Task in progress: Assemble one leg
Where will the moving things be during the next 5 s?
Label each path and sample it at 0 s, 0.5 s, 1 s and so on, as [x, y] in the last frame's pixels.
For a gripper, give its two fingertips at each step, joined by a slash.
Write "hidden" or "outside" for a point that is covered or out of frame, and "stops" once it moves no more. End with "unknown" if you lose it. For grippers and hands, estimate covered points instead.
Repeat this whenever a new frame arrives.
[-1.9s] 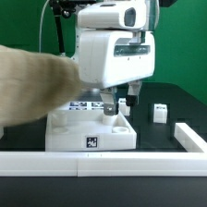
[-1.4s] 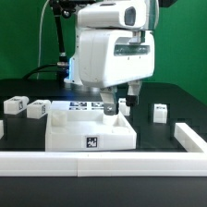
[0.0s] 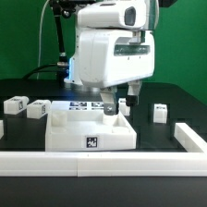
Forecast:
gripper: [113, 113]/[129, 106] [113, 113]/[129, 106] [113, 113]/[129, 106] [109, 112]/[123, 105] [93, 109]/[99, 101] [92, 110]/[99, 101] [92, 111]/[99, 102] [94, 108]/[94, 98] [93, 108]/[93, 97] [83, 109]/[83, 100] [85, 113]/[84, 103]

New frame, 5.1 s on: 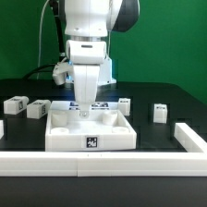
white square tabletop: [89, 130] [89, 130] [87, 130] [84, 130] [99, 132] [124, 136] [142, 139] stops
gripper: [84, 115]/[83, 105] [82, 124]/[82, 113] [82, 122]/[82, 115] [82, 119]/[82, 118] [85, 119]/[85, 118] [114, 124]/[113, 123] [131, 130]/[131, 129] [133, 131]/[132, 127] [134, 135]/[130, 124] [135, 129]/[132, 119] [137, 106]/[138, 99]

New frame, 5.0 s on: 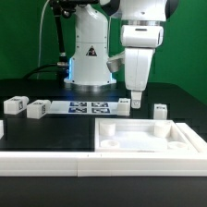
gripper: [137, 106]/[138, 99] [133, 106]/[144, 100] [140, 107]/[165, 104] [141, 107]/[169, 105] [147, 107]/[176, 106] [148, 105]/[176, 105] [146, 105]/[174, 104] [146, 108]/[174, 108] [149, 113]/[176, 113] [150, 115]/[173, 116] [156, 115]/[168, 115]

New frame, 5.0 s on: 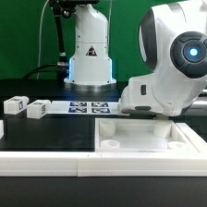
white table leg with tags: [162, 113] [162, 105] [164, 88] [165, 86] [165, 83] [165, 80] [169, 79] [172, 84] [173, 93] [176, 107] [180, 117]
gripper: [156, 115]/[168, 115] [155, 109]/[168, 109] [158, 89]/[171, 89] [158, 88]/[171, 87] [159, 77]/[173, 76] [159, 73]/[174, 71] [162, 68]/[177, 67] [165, 71]/[180, 71] [166, 76]/[181, 76] [168, 95]/[184, 94] [173, 105]/[189, 104]

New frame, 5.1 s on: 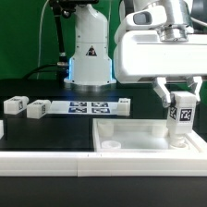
white table leg with tags: [181, 118] [180, 125] [180, 126] [180, 126] [180, 126] [180, 126] [180, 126] [180, 126] [181, 126] stops
gripper: [173, 105]/[189, 104] [173, 113]/[188, 112] [171, 115]/[189, 114] [163, 116]/[197, 114] [162, 107]/[196, 106] [167, 107]/[201, 103] [166, 109]/[201, 102] [163, 114]/[200, 108] [174, 114]/[192, 111] [175, 113]/[192, 111] [174, 112]/[193, 113]

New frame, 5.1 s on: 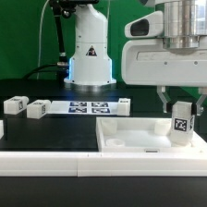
gripper: [174, 112]/[192, 113] [175, 112]/[189, 115] [174, 111]/[194, 116] [166, 112]/[204, 116] [168, 115]/outside [171, 117]/outside [177, 117]/[194, 116] [176, 117]/[194, 117] [175, 117]/[193, 118] [183, 116]/[194, 118] [180, 115]/[196, 119]

